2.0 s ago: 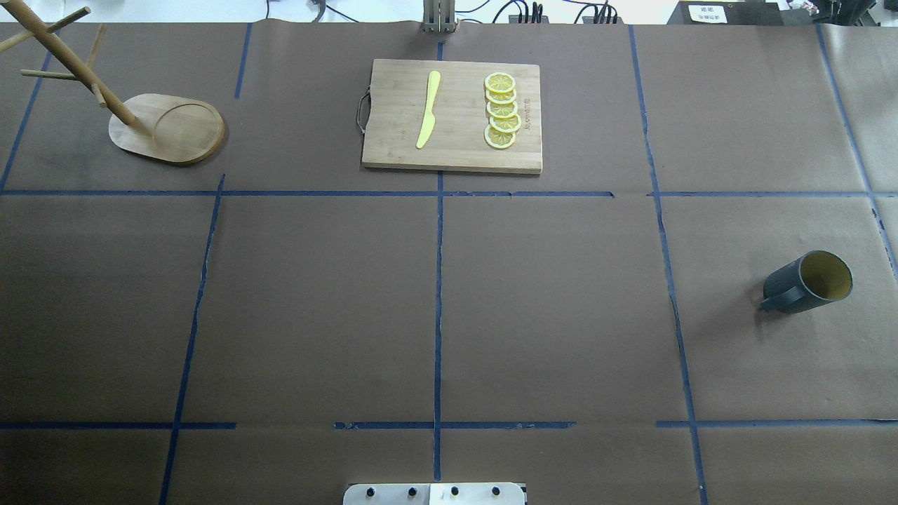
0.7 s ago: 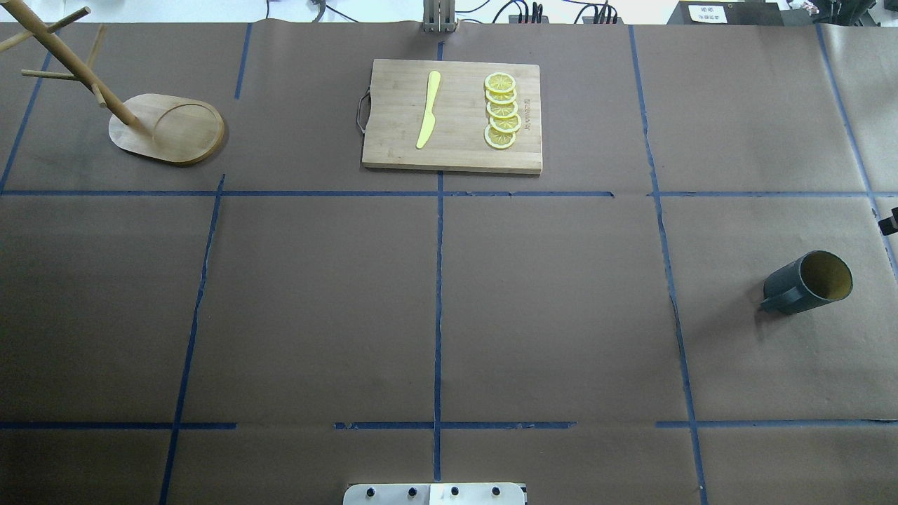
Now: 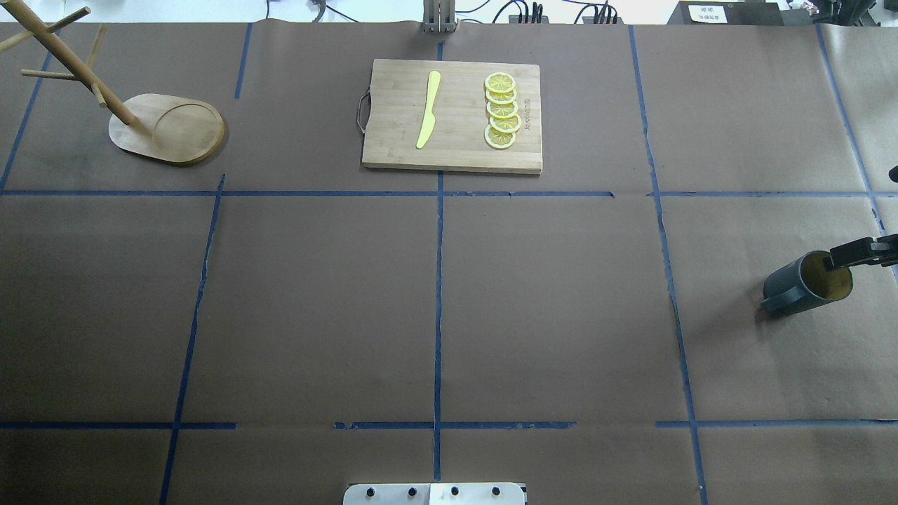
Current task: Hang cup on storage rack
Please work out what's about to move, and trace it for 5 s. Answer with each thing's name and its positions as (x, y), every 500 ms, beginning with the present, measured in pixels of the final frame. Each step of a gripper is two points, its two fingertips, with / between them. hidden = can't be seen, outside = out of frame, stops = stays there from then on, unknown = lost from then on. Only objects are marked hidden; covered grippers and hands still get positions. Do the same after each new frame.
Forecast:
dark teal cup: (808, 282) (808, 282) (804, 282) (763, 265) (686, 233) (539, 241) (445, 260) (431, 275) stops
robot's right gripper: (826, 265)/(878, 261) (814, 286)/(859, 281) (805, 286)/(820, 285) (795, 282)/(797, 282) (701, 238)/(703, 238) (554, 243)/(557, 243) (473, 266)/(476, 266) (452, 280)/(460, 280) (426, 265)/(476, 267) (460, 218)/(521, 219) (618, 138)/(678, 131)

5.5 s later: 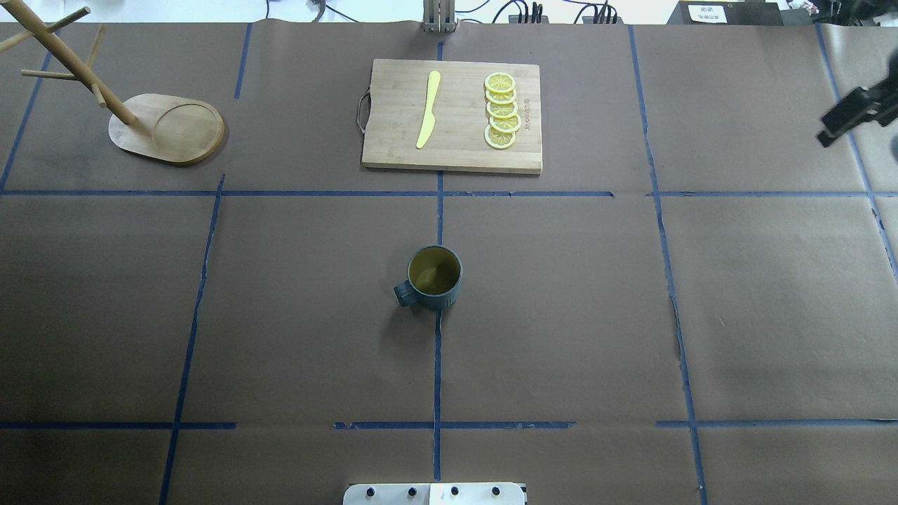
dark teal cup: (431, 278) (431, 278) (431, 278) (431, 278) (431, 278) (431, 278) (431, 278) (431, 278) (430, 256) (429, 225) (428, 194)
robot's left gripper: outside outside outside (51, 167)/(82, 207) (222, 209)/(247, 253) (334, 264)/(359, 311) (382, 280)/(408, 324) (400, 286)/(427, 329) (416, 297)/(427, 314) (425, 293)/(433, 302) (425, 237)/(434, 238)
robot's right gripper: (815, 142)/(869, 124) outside outside outside stops

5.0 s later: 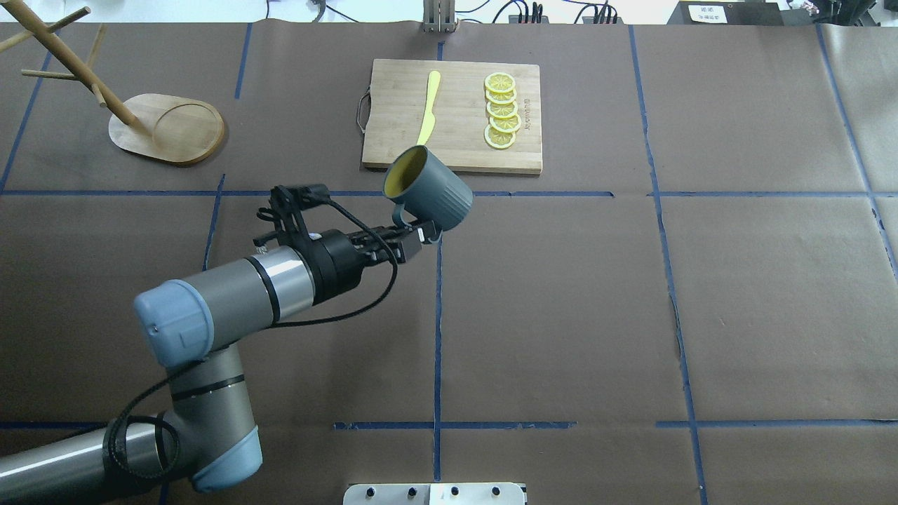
dark teal cup: (428, 191) (368, 91) hidden hidden hidden (94, 10) (90, 21) (91, 29) stops
robot's left gripper: (420, 225)/(429, 225) (360, 108)/(364, 97) outside outside outside (91, 4)/outside (96, 28)/(82, 15) (112, 53)/(59, 3) (91, 60)/(29, 6) (81, 103)/(26, 44) (53, 139)/(39, 109)

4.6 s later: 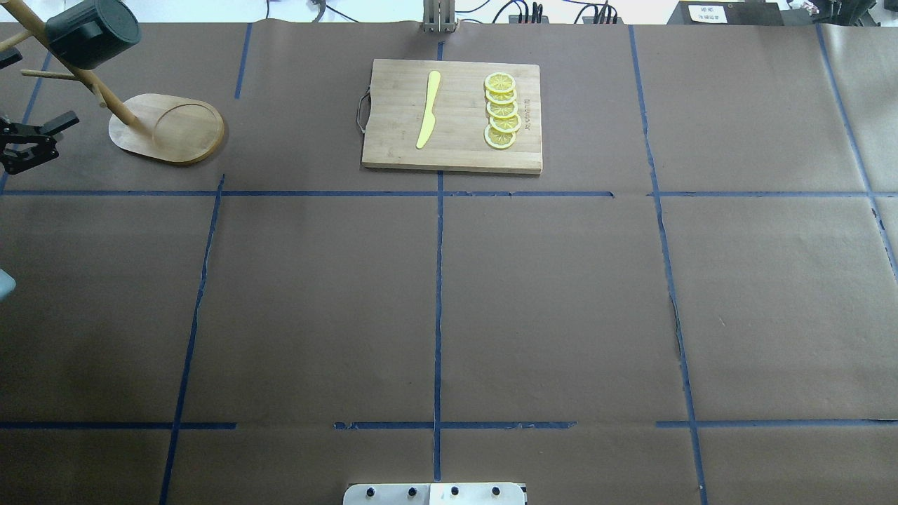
robot's left gripper: (76, 115)/(27, 59) (42, 141)/(39, 122) outside outside outside outside outside outside outside outside outside

